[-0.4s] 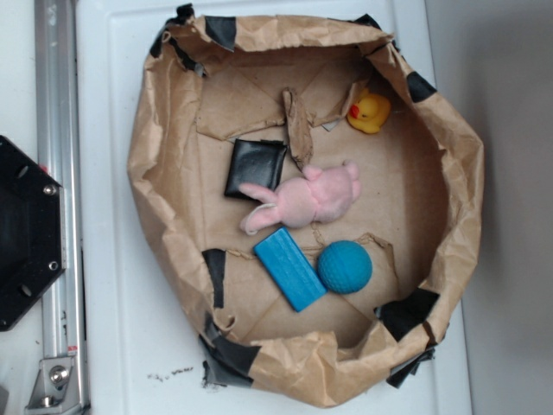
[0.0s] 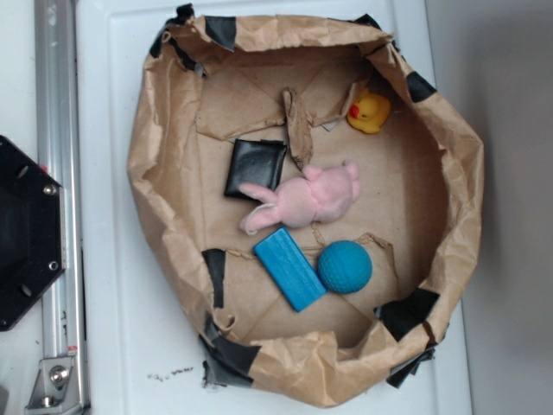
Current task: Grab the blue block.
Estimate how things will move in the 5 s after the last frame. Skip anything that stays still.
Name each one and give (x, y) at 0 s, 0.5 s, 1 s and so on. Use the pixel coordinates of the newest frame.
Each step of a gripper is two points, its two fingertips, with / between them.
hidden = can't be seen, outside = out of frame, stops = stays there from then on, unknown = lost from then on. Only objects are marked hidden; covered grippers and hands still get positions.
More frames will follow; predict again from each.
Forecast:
blue block: (289, 269) (291, 272) (292, 275) (293, 278) (296, 283) (298, 288) (293, 285) (284, 273) (273, 272) (274, 270) (290, 229)
pink plush bunny: (304, 197) (306, 199) (307, 200) (309, 202) (313, 208) (319, 215) (315, 200) (301, 180) (287, 177) (288, 179) hidden
blue dimpled ball: (345, 266) (345, 266) (345, 266) (345, 266) (345, 268) (346, 270) hidden (335, 246) (328, 248) (330, 252) (345, 230)
robot's right gripper: outside (225, 178)/(212, 299) (302, 171)/(279, 262) (303, 197)/(266, 269) (308, 235)/(253, 295) (328, 256)/(271, 319) (336, 277)/(277, 339) (319, 257)/(266, 312) (299, 271)/(247, 326) (300, 284)/(264, 326) (318, 246)/(289, 297)

